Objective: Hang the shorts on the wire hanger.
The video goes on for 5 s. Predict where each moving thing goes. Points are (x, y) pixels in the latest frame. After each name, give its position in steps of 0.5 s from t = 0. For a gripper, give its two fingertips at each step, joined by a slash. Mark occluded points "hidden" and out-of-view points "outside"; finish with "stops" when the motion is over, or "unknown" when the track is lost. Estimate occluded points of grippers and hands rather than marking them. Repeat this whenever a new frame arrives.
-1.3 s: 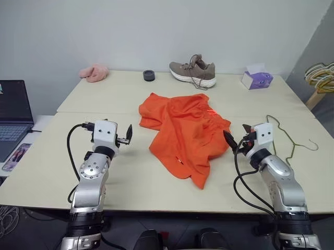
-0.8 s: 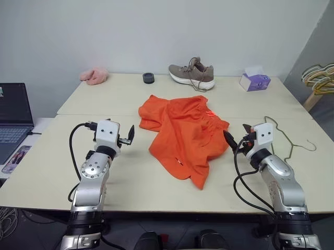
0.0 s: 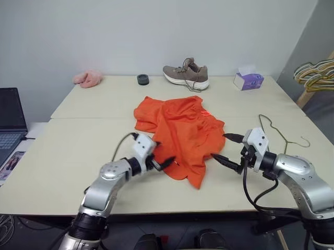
orange shorts: (180, 135) (176, 135) (172, 135) (171, 135) (172, 135) (168, 134) (162, 131) (158, 131) (157, 132) (156, 134) (158, 138)
green wire hanger: (279, 141) (274, 139) (270, 137) (268, 136) (269, 136) (263, 134) (260, 133) (259, 132) (258, 132) stops
left gripper: (160, 143)/(175, 157) (156, 147)/(166, 156) (152, 150)/(157, 155) (159, 156)/(160, 159) (188, 162)/(193, 169) (191, 162)/(195, 167) (171, 158)/(172, 160) (150, 156)/(151, 158) (144, 155)/(145, 156) (143, 154)/(146, 159) (142, 159)/(148, 174)
right gripper: (211, 154)/(222, 135) (214, 155)/(224, 135) (218, 156)/(225, 135) (223, 161)/(227, 139) (229, 177)/(232, 154) (231, 179)/(234, 154) (224, 163)/(227, 140) (207, 145)/(207, 124) (196, 137)/(194, 125) (196, 138)/(196, 136) (199, 149)/(199, 147)

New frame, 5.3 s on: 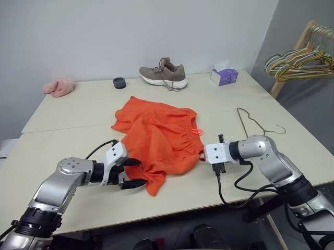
orange shorts: (158, 141) (158, 141) (158, 141) (158, 142) (159, 140) (162, 134) (166, 106) (154, 40) (157, 139) (170, 155) (172, 165)
green wire hanger: (256, 131) (257, 132) (258, 132) (258, 132) (260, 133) (265, 135) (264, 135) (257, 130) (259, 132) (268, 139) (269, 139)
left gripper: (141, 162)/(148, 181) (141, 160)/(148, 180) (143, 159)/(151, 179) (153, 164)/(163, 180) (151, 171)/(153, 173) (125, 144)/(127, 146) (135, 79)/(135, 81) (133, 13)/(134, 16) (126, 173)/(127, 175) (134, 192)/(136, 195) (139, 198)/(141, 214)
right gripper: (200, 156)/(200, 153) (199, 156)/(196, 147) (198, 154)/(193, 141) (196, 142)/(195, 136) (198, 142)/(198, 139) (198, 149)/(198, 147) (198, 107)/(198, 104) (191, 39)/(192, 35) (192, 148)/(192, 146) (213, 176)/(213, 173) (224, 183)/(220, 177)

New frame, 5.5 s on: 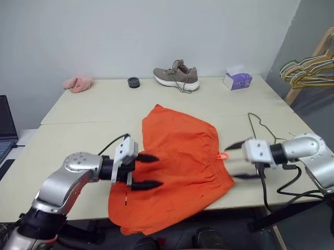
orange shorts: (170, 171) (165, 173) (160, 175) (161, 175) (161, 174) (161, 174) (161, 174) (160, 175) (157, 175) (154, 177) (154, 177)
green wire hanger: (268, 138) (261, 134) (254, 132) (249, 135) (249, 129) (249, 126) (251, 127) (253, 128) (246, 127) (241, 126) (256, 125)
left gripper: (160, 159)/(163, 183) (169, 139)/(174, 162) (176, 130)/(181, 153) (166, 125)/(173, 146) (152, 115)/(163, 132) (155, 115)/(166, 131) (159, 115)/(169, 131) (163, 114)/(175, 129) (173, 125)/(181, 143) (176, 129)/(183, 150) (175, 131)/(181, 151)
right gripper: (231, 176)/(225, 149) (245, 149)/(253, 133) (260, 142)/(271, 133) (263, 138)/(268, 133) (265, 131)/(269, 128) (268, 125)/(271, 122) (264, 119)/(273, 114) (261, 112)/(276, 105) (271, 128)/(281, 123) (273, 139)/(275, 135) (270, 146)/(273, 143)

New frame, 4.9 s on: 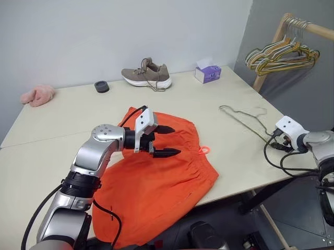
green wire hanger: (250, 123) (276, 132) (267, 147) (265, 147) (262, 147) (255, 144) (237, 110) (201, 108) (197, 114) (194, 122) (192, 130)
left gripper: (175, 131)/(182, 151) (175, 131)/(181, 152) (175, 137)/(179, 158) (177, 139)/(180, 161) (178, 141)/(182, 163) (168, 132)/(175, 151) (163, 116)/(174, 130) (174, 131)/(180, 147) (174, 140)/(176, 144) (169, 143)/(171, 146) (161, 140)/(162, 143)
right gripper: (270, 144)/(273, 142) (268, 152)/(271, 148) (269, 175)/(271, 158) (270, 161)/(275, 150) (271, 151)/(276, 144) (266, 143)/(269, 140) (250, 105)/(252, 103) (213, 100)/(213, 97) (209, 105)/(209, 103) (210, 121)/(212, 113) (217, 151)/(222, 128)

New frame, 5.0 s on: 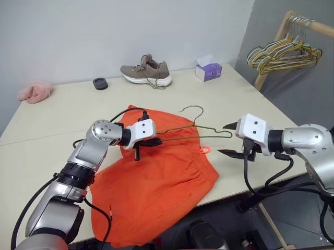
orange shorts: (154, 176) (154, 176) (154, 176) (156, 176) (156, 176) (156, 176) (156, 174) (156, 173) (155, 170) (157, 164) (155, 166)
green wire hanger: (192, 130) (195, 136) (196, 140) (203, 140) (240, 151) (240, 158) (232, 158) (230, 157) (222, 146) (216, 132) (199, 127)
left gripper: (161, 140)/(162, 143) (163, 143)/(164, 145) (164, 147)/(165, 149) (163, 128)/(168, 141) (151, 135)/(156, 146) (153, 138)/(158, 151) (149, 136)/(155, 148) (151, 132)/(157, 145) (153, 135)/(158, 147) (151, 132)/(157, 144) (141, 117)/(149, 128)
right gripper: (217, 151)/(222, 128) (216, 155)/(219, 141) (216, 152)/(217, 149) (226, 158)/(227, 155) (255, 180)/(256, 178) (254, 192)/(255, 190) (242, 189)/(243, 187) (233, 187)/(234, 185) (218, 172)/(219, 171) (209, 154)/(210, 152) (207, 152)/(208, 150)

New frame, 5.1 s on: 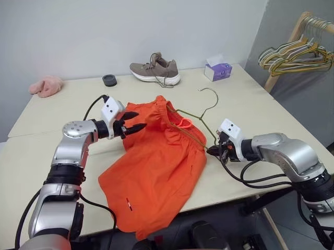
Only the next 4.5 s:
orange shorts: (154, 166) (153, 170) (154, 171) (155, 171) (156, 170) (151, 175) (149, 179) (147, 180) stops
green wire hanger: (196, 126) (195, 142) (193, 141) (190, 136) (186, 131) (180, 130) (180, 128) (177, 121) (173, 113) (173, 109)
left gripper: (139, 114)/(147, 124) (134, 106)/(142, 117) (136, 108)/(143, 122) (139, 111)/(145, 129) (141, 115)/(147, 136) (148, 121)/(152, 137) (149, 131)/(152, 138) (148, 135)/(150, 137) (147, 132)/(148, 134) (147, 131)/(149, 132)
right gripper: (206, 152)/(207, 149) (215, 164)/(216, 162) (215, 157)/(216, 155) (211, 148)/(212, 146) (207, 140)/(208, 137) (202, 138)/(202, 136) (201, 137)/(202, 135) (214, 142)/(219, 132) (203, 151)/(214, 136) (180, 156)/(194, 146)

